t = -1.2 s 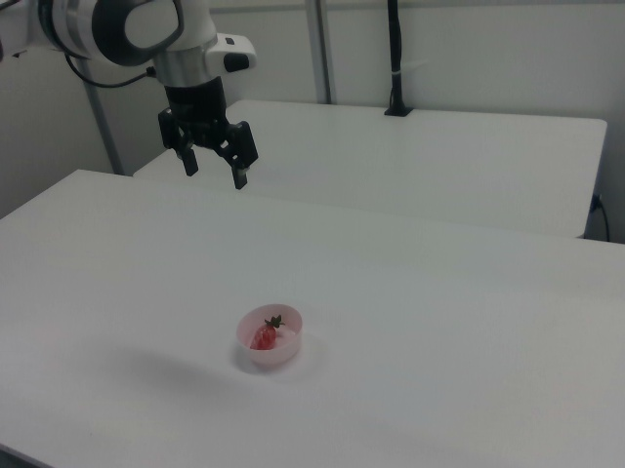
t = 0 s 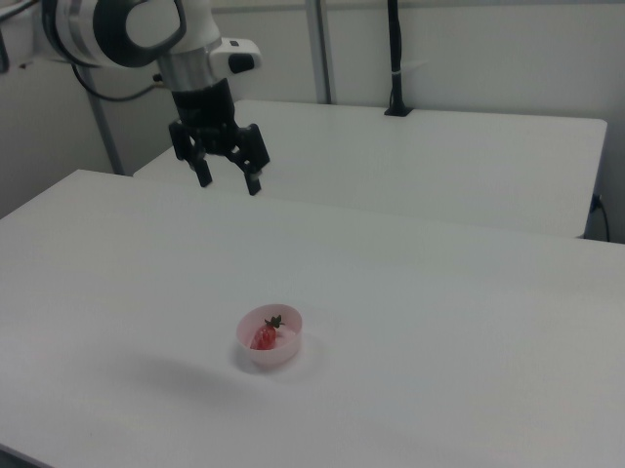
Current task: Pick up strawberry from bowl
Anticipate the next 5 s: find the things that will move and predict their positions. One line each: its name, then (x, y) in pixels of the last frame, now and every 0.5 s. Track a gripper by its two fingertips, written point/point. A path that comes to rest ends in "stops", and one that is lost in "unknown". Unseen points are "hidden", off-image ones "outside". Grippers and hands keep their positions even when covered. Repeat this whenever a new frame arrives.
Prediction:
red strawberry: (266, 335) (266, 335) (266, 335) (266, 335) (266, 336) (266, 336) (267, 337) (267, 331) (267, 323) (267, 314) (312, 365)
gripper: (255, 192)/(211, 186) (285, 257)/(244, 250) (307, 306)/(269, 297) (301, 329)/(269, 322) (282, 336)/(250, 328) (289, 338)/(258, 330) (287, 341)/(259, 333) (282, 341)/(265, 336) (278, 336)/(262, 330) (281, 315)/(263, 309) (339, 366)/(317, 362)

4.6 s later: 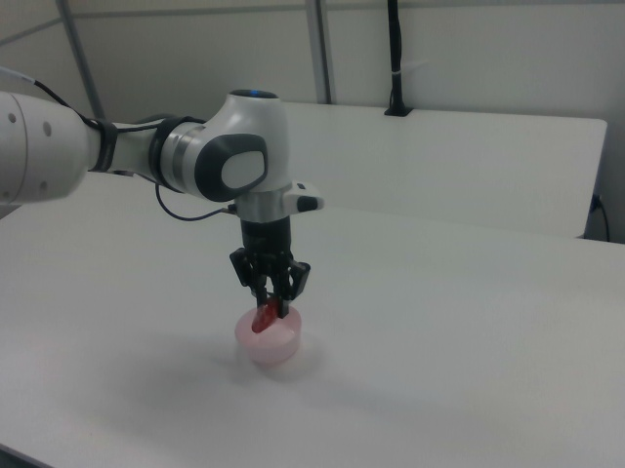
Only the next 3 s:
red strawberry: (267, 313) (318, 373) (347, 408) (347, 412) (348, 417) stops
gripper: (284, 315)/(266, 310) (348, 376)/(325, 373) (365, 417)/(340, 412) (371, 381)/(319, 368) (290, 261)/(247, 248) (241, 208)/(206, 196) (257, 180)/(218, 171)

